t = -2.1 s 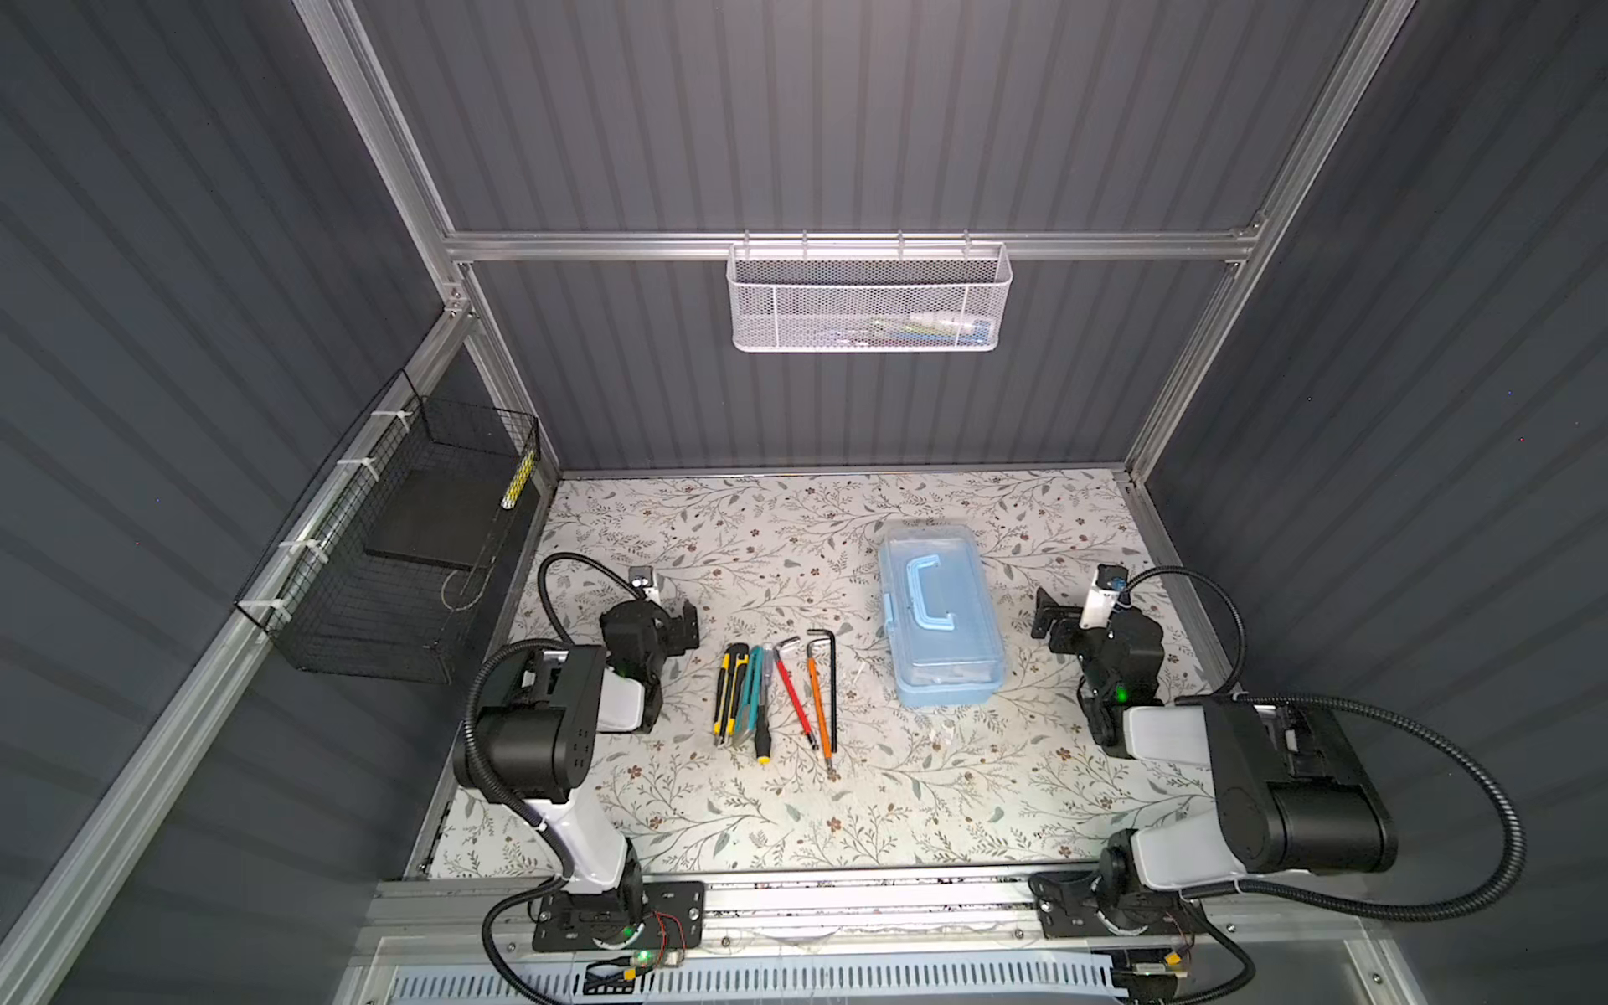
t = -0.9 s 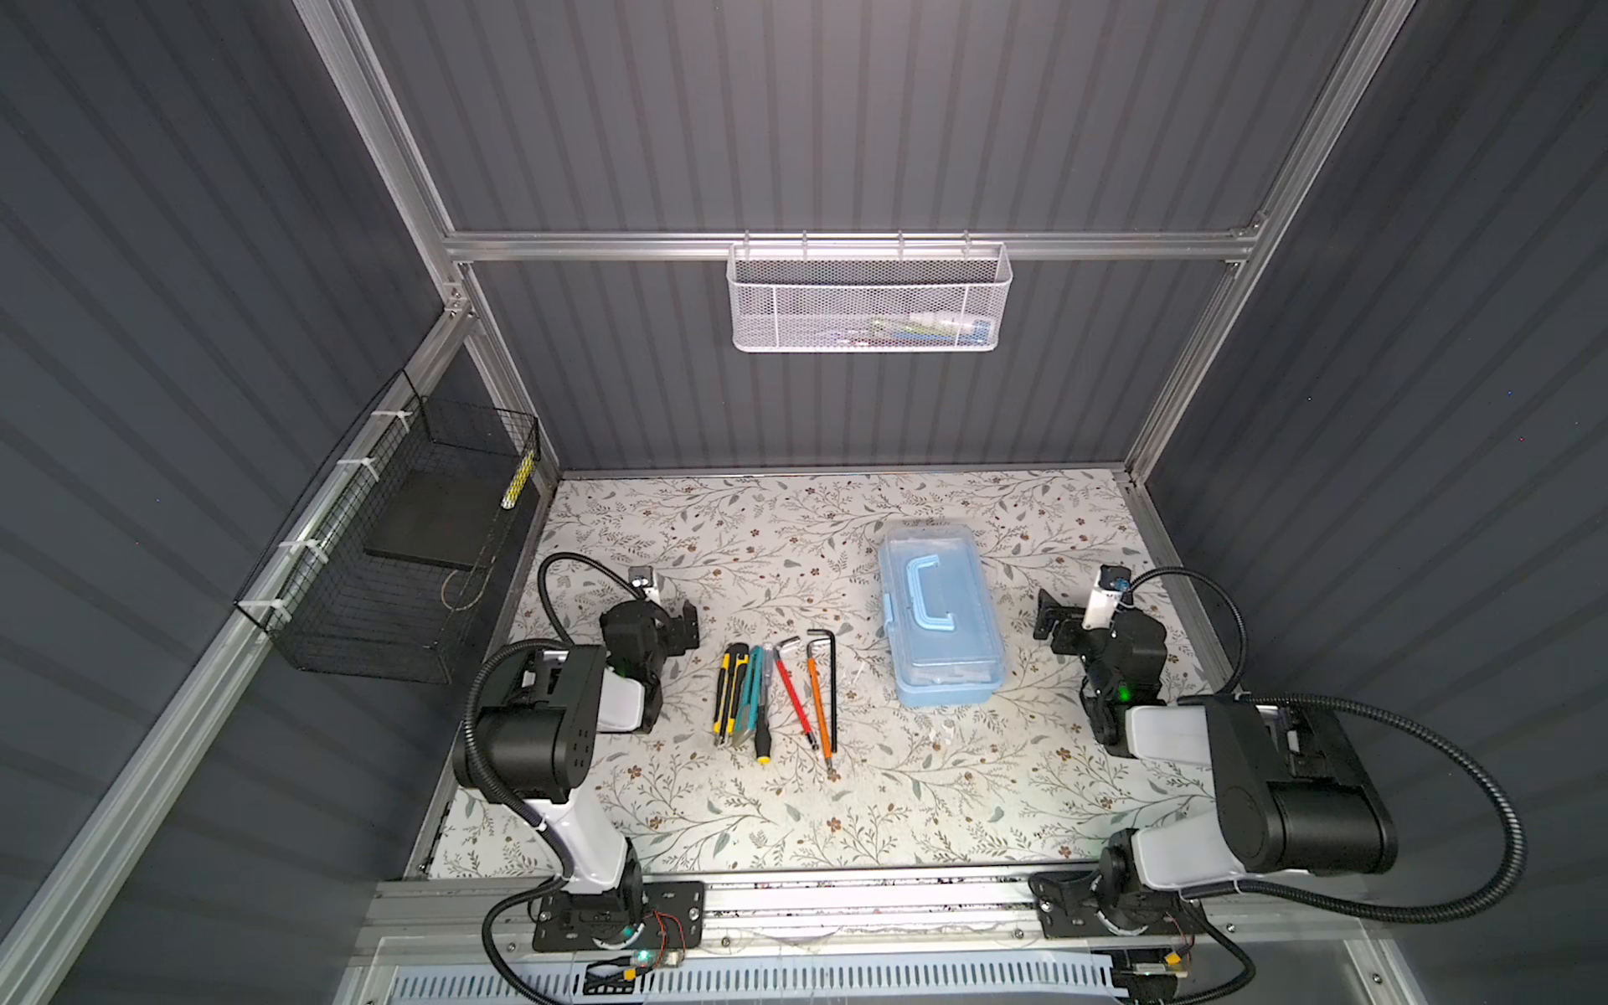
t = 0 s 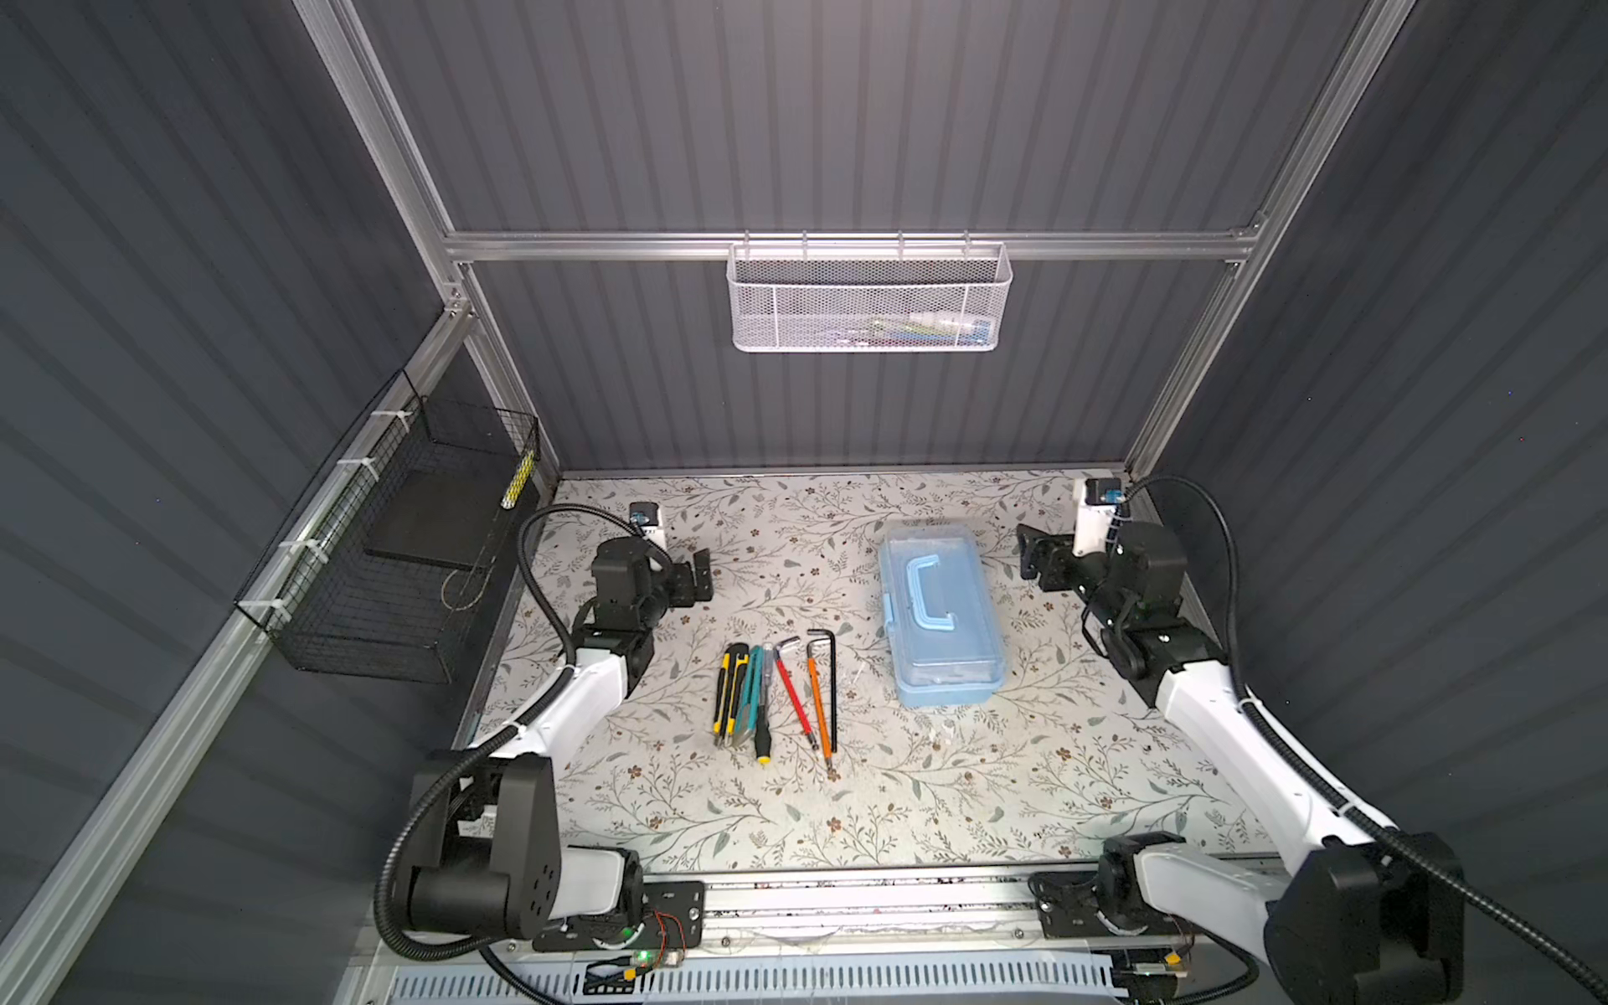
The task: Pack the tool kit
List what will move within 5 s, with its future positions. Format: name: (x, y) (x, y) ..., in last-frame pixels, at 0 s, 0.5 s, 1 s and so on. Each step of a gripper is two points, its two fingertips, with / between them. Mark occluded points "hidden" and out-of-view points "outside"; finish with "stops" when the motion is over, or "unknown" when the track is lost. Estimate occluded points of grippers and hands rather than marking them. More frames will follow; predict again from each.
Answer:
robot's left gripper: (648, 555)/(709, 555) (721, 601)/(777, 610) (756, 621)/(809, 634) (767, 631)/(819, 646) (777, 644)/(829, 660) (828, 645)/(878, 667) (827, 638)/(878, 659) (836, 632)/(887, 653) stops
robot's right gripper: (1020, 528)/(1074, 525) (929, 583)/(969, 578) (890, 612)/(929, 608) (881, 604)/(923, 600) (886, 591)/(913, 600) (886, 573)/(910, 585) (884, 593)/(923, 594) (875, 598)/(916, 596) (886, 582)/(911, 596) (908, 569)/(920, 585) (904, 573)/(937, 568)

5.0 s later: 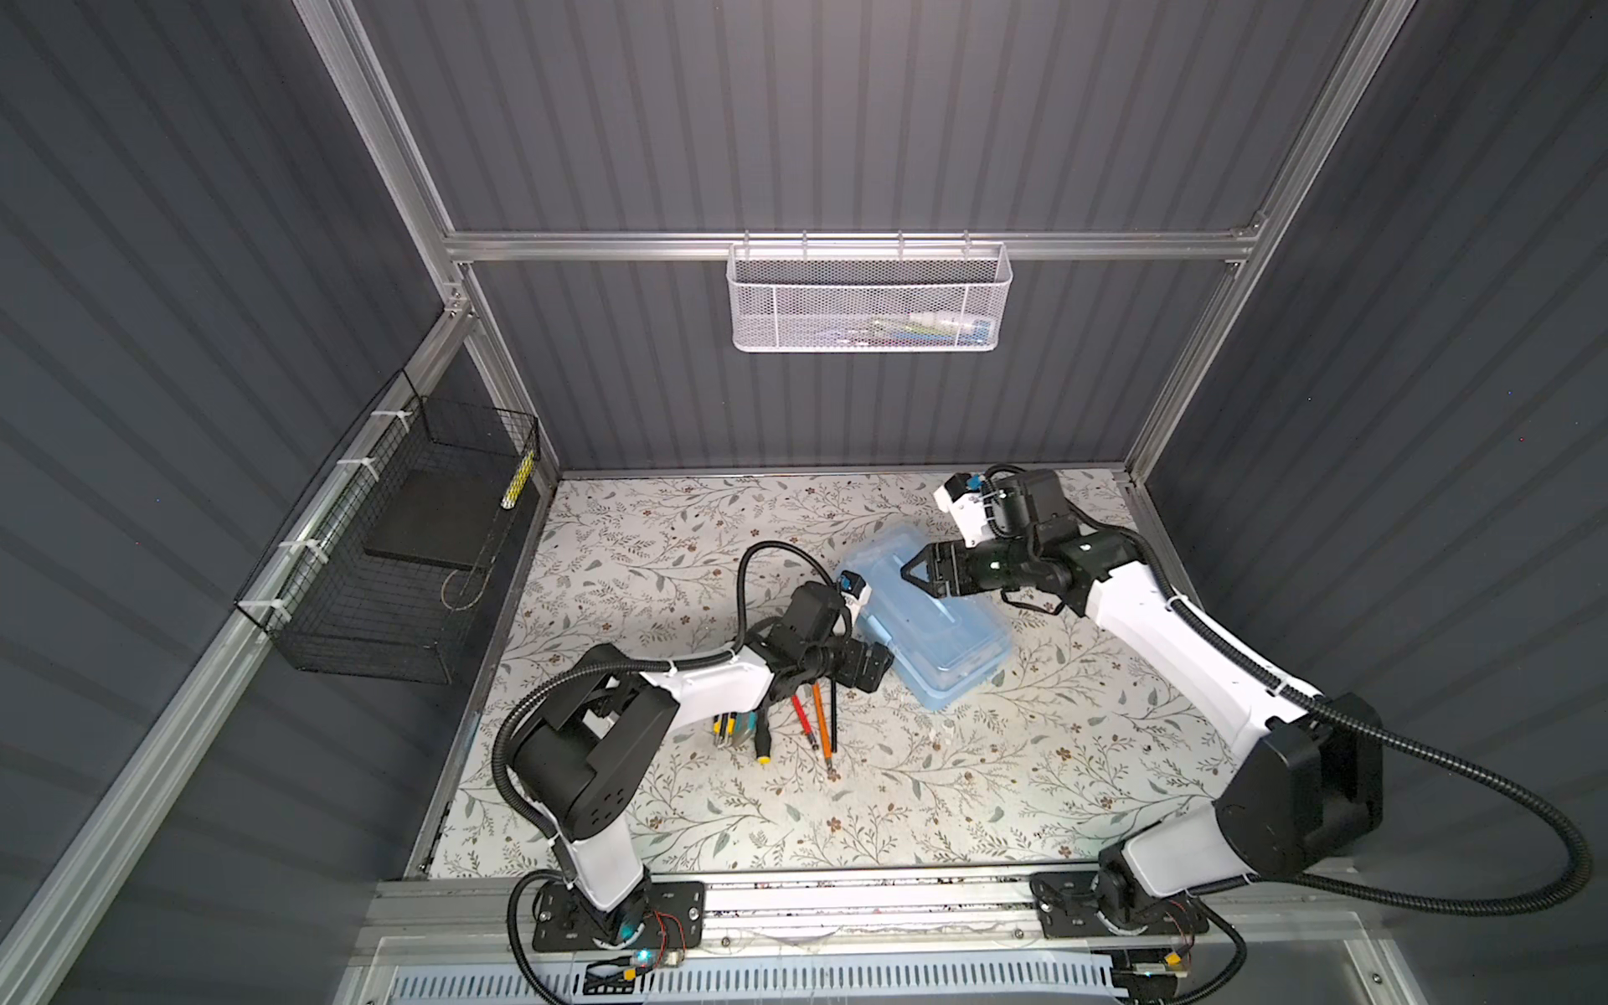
blue toolbox with clear lid: (927, 621) (925, 621) (926, 620) (938, 616) (961, 618) (963, 616) (957, 615) (958, 613) (961, 612) (954, 611) (948, 618)
robot's left gripper: (841, 638)/(892, 660) (804, 633)/(859, 651) (791, 643)/(844, 649) (818, 637)/(868, 641) (860, 620)/(904, 623) (884, 614)/(926, 617) (894, 610)/(932, 611) (904, 604)/(939, 601) (908, 608)/(936, 600) (907, 596)/(932, 589) (911, 589)/(936, 588)
robot's right gripper: (904, 573)/(937, 568) (915, 608)/(949, 592) (928, 599)/(944, 591) (949, 595)/(955, 594) (978, 599)/(982, 600) (992, 593)/(994, 596) (991, 593)/(993, 595) (993, 592)/(995, 594) (991, 591)/(994, 592) (994, 585)/(997, 587) (991, 610)/(994, 611)

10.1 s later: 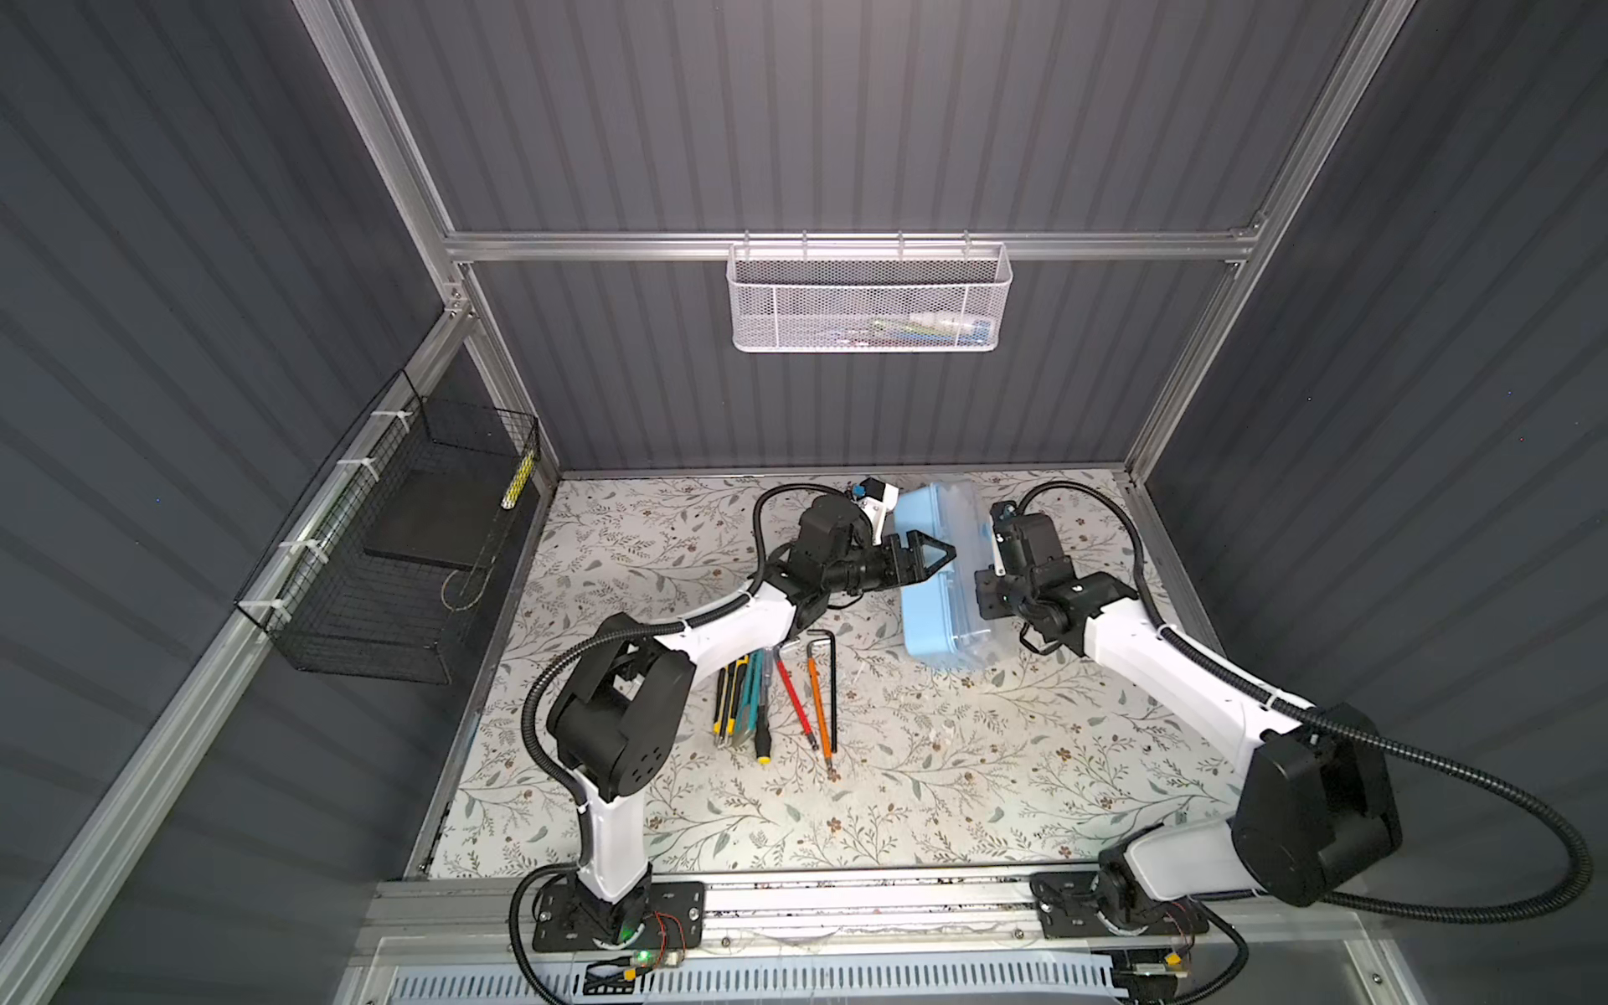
blue toolbox with clear lid: (942, 578) (938, 579) (932, 585) (943, 598) (945, 599) (946, 602) (950, 606) (954, 610) stops
robot's left gripper: (925, 561)/(957, 553) (928, 558)/(958, 547) (870, 556)/(910, 554) (876, 589)/(913, 584) (911, 588)/(935, 585) (888, 561)/(946, 582) (899, 573)/(954, 614) (892, 559)/(946, 599) (853, 574)/(903, 614) (774, 560)/(837, 585) (817, 591)/(876, 613)

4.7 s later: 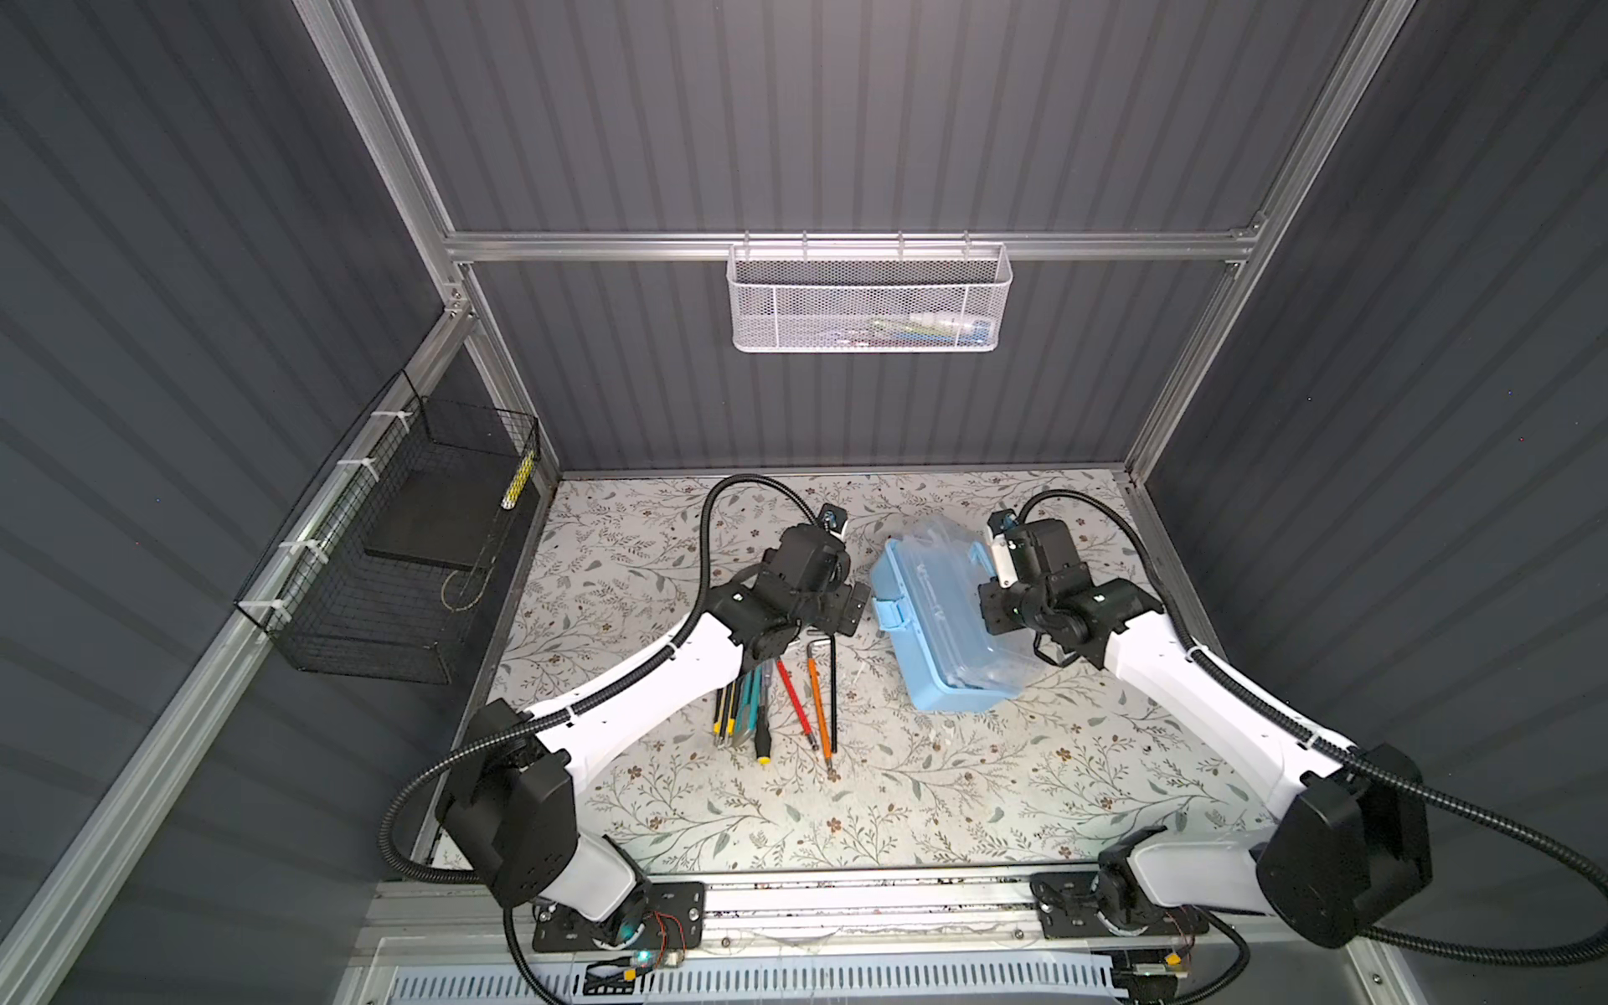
blue toolbox with clear lid: (955, 616) (965, 620) (967, 621) (970, 621) (977, 621) (985, 625) (984, 632) (982, 636) (982, 636) (990, 636) (996, 624)
robot's left gripper: (794, 567)/(856, 592) (825, 608)/(883, 627) (844, 619)/(899, 633) (853, 620)/(908, 633) (847, 618)/(902, 629) (832, 618)/(888, 627) (825, 631)/(880, 642) (848, 591)/(904, 602) (844, 627)/(900, 639) (833, 622)/(891, 637) (746, 597)/(811, 604)
robot's right gripper: (993, 593)/(999, 591) (1009, 588)/(1014, 588) (1022, 589)/(1027, 590) (1022, 588)/(1027, 589) (1050, 588)/(1055, 589) (1090, 599)/(1104, 607) (1109, 605)/(1125, 615) (1059, 602)/(1085, 610) (1032, 633)/(1053, 634) (1047, 622)/(1048, 622) (1058, 599)/(1071, 598)

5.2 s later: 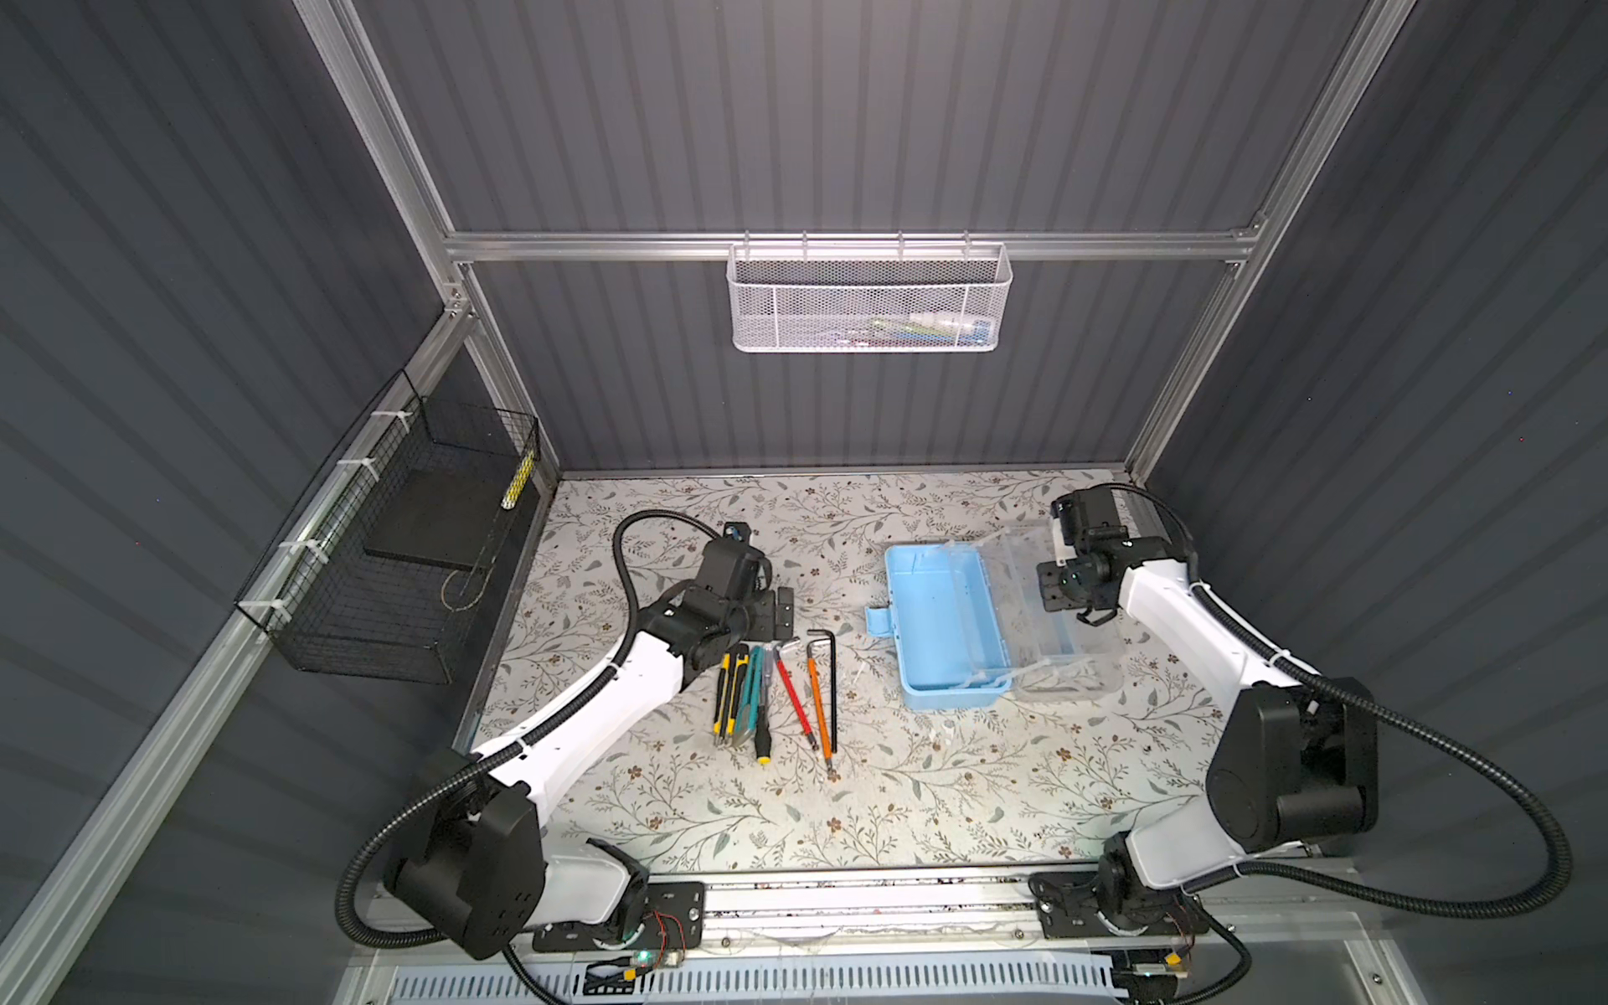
black hex key: (832, 686) (832, 686) (832, 686) (832, 686) (832, 686) (832, 686) (838, 685) (847, 679) (851, 669) (861, 633) (944, 619)
robot's left gripper: (722, 601)/(786, 604) (631, 621)/(694, 607) (652, 631)/(713, 621) stops
robot's right gripper: (1051, 590)/(1085, 586) (956, 587)/(993, 586) (844, 661)/(875, 650) (821, 680)/(851, 670) (828, 683)/(853, 674) (828, 680)/(847, 672) (837, 677)/(847, 672) (841, 671)/(846, 668) (847, 658)/(851, 657) (853, 616)/(857, 615) (940, 596)/(945, 595)

